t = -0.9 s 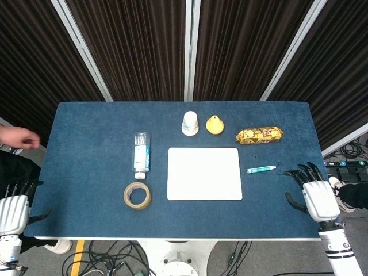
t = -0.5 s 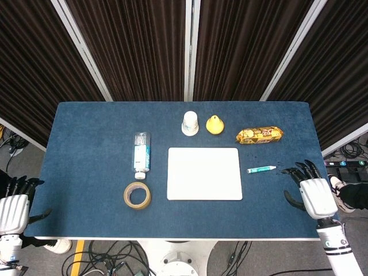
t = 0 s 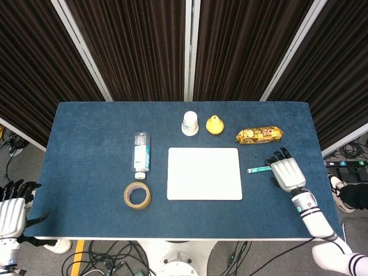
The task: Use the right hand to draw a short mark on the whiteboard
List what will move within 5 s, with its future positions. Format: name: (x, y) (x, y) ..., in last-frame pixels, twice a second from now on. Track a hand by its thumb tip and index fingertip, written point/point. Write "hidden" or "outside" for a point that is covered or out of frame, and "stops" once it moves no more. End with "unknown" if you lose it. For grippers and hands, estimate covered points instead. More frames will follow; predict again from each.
teal and white marker: (261, 169) (261, 169) (261, 169) (241, 169) (206, 168) (192, 166) (187, 165) (198, 167) (190, 171) (191, 170) (208, 167)
right robot hand: (272, 178)/(266, 162) (257, 173)/(251, 159) (254, 171)/(247, 160) (236, 170)/(230, 161) (203, 168)/(202, 162) (189, 164)/(190, 158) (185, 164)/(185, 159) (195, 166)/(195, 160) (187, 169)/(187, 164) (187, 169)/(188, 164) (204, 166)/(204, 160)

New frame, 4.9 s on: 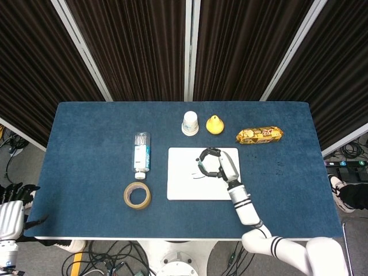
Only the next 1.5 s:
teal and white marker: (202, 167) (231, 166) (254, 166) (253, 168)
right robot hand: (199, 166)/(200, 160) (225, 168)/(223, 159) (246, 169)/(241, 157) (247, 170)/(237, 152)

